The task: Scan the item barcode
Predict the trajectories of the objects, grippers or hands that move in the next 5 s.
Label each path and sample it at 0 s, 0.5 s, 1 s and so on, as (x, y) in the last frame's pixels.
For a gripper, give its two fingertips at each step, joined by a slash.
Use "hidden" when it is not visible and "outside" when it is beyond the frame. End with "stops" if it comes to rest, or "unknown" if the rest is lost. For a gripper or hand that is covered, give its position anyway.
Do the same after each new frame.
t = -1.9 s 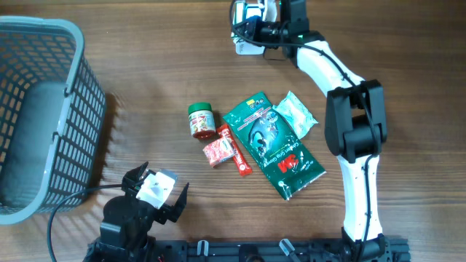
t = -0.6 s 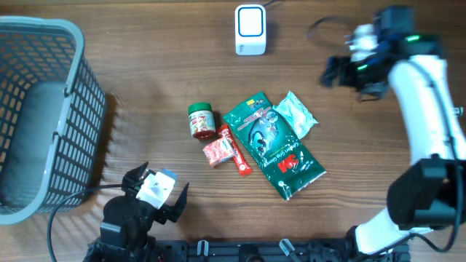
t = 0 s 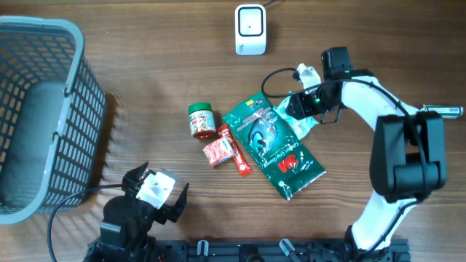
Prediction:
light teal wipes packet: (295, 116) (334, 106) (373, 96) hidden hidden (276, 11) (293, 7) (443, 91) stops
large green 3M gloves bag: (275, 145) (275, 145) (275, 145) (275, 145) (275, 145) (275, 145) (275, 145) (275, 145) (275, 145) (278, 142) (278, 132)
right gripper: (288, 106)/(292, 115) (331, 98)/(333, 108) (374, 90)/(373, 102) (348, 59)/(349, 67) (276, 11)/(281, 14) (267, 7)/(273, 11) (347, 35)/(352, 39) (425, 68)/(430, 77) (317, 110)/(333, 111) (263, 143)/(277, 139) (266, 136)/(273, 134)

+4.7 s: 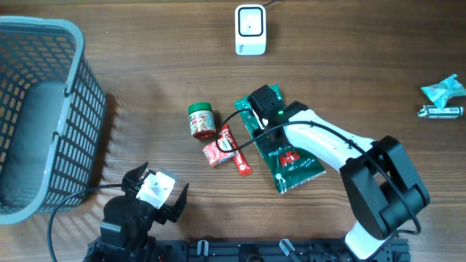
large green 3M gloves bag: (280, 140) (276, 127) (277, 127) (280, 124) (279, 120) (288, 126) (297, 132) (306, 138) (365, 116) (339, 98) (270, 61)
right gripper: (267, 143)/(274, 141) (266, 132)/(273, 130) (267, 129)/(274, 127) (267, 128)/(275, 129) (267, 125)/(273, 125) (277, 122)/(282, 124) (287, 119)/(290, 123) (297, 116)/(299, 122) (379, 110)/(381, 116) (337, 99)/(338, 107) (265, 60)/(266, 66)

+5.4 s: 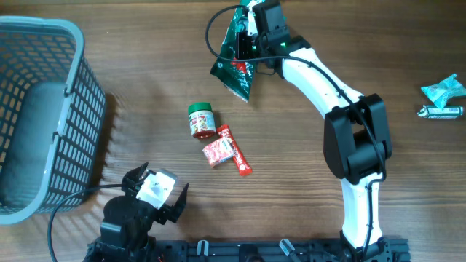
large green 3M gloves bag: (242, 48) (404, 78) (402, 77) stops
small pink and red packet: (219, 151) (219, 151) (219, 151) (219, 151) (219, 152) (223, 147) (245, 115) hidden hidden (422, 84) (422, 82)
right gripper: (238, 45)/(239, 52) (400, 60)/(405, 66) (298, 108)/(314, 109) (216, 147)/(241, 143) (217, 149)/(235, 145) (227, 142)/(237, 141) (256, 89)/(259, 93) (268, 1)/(271, 5) (337, 1)/(340, 7) (416, 76)/(422, 82) (242, 138)/(265, 129)

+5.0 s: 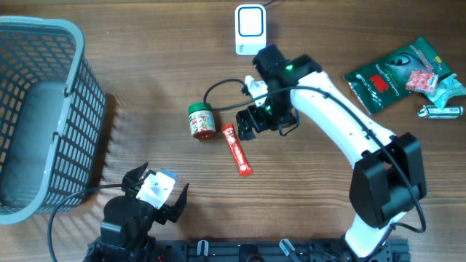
red coffee stick sachet: (237, 150) (235, 149) (245, 161) (266, 124) (274, 122) (303, 116) (347, 107) (392, 98) (402, 111) (399, 116) (399, 116)
small jar with green lid: (202, 121) (202, 121) (202, 121) (202, 121) (202, 121) (202, 121) (202, 121) (202, 121) (202, 121) (202, 121) (216, 96)
right gripper: (242, 138)/(265, 129) (234, 158)/(245, 154) (244, 162)/(250, 162) (267, 127)/(269, 131) (266, 114)/(267, 118) (294, 104)/(296, 108) (342, 96)/(345, 100) (390, 88)/(395, 93) (362, 56)/(383, 73) (218, 113)/(248, 114) (203, 106)/(230, 101)

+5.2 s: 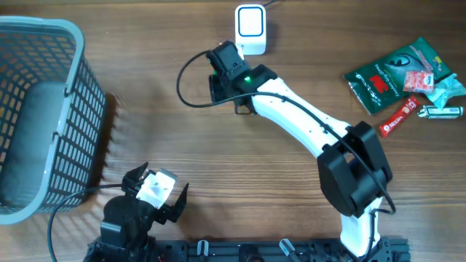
small jar with green lid: (224, 82) (199, 43) (202, 67) (200, 74) (197, 74) (222, 76) (247, 105) hidden (282, 119) stops
right gripper: (213, 92)/(237, 87) (187, 50)/(211, 47) (188, 70)/(212, 64) (190, 83)/(212, 74) (186, 83)/(208, 74) (211, 80)/(233, 74) (236, 106)/(259, 111) (258, 124)/(284, 138) (262, 104)/(297, 116) (271, 117)/(291, 123) (263, 115)/(283, 133)

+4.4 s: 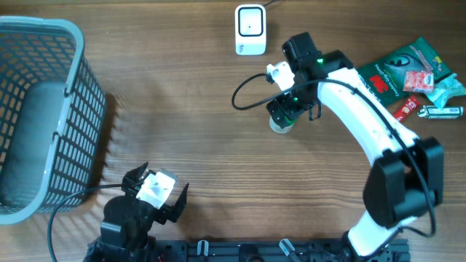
small jar with green lid: (282, 119) (281, 122) (281, 125) (281, 126) (281, 126) (283, 123) (281, 118) (282, 117) (282, 118) (283, 115) (275, 104)
right gripper: (273, 117)/(293, 120) (265, 116)/(285, 130) (257, 114)/(277, 140) (259, 97)/(295, 123) (270, 121)/(295, 122) (272, 121)/(299, 123) (266, 112)/(303, 116) (265, 98)/(304, 116) (265, 97)/(303, 123) (267, 104)/(300, 126) (262, 92)/(290, 109)

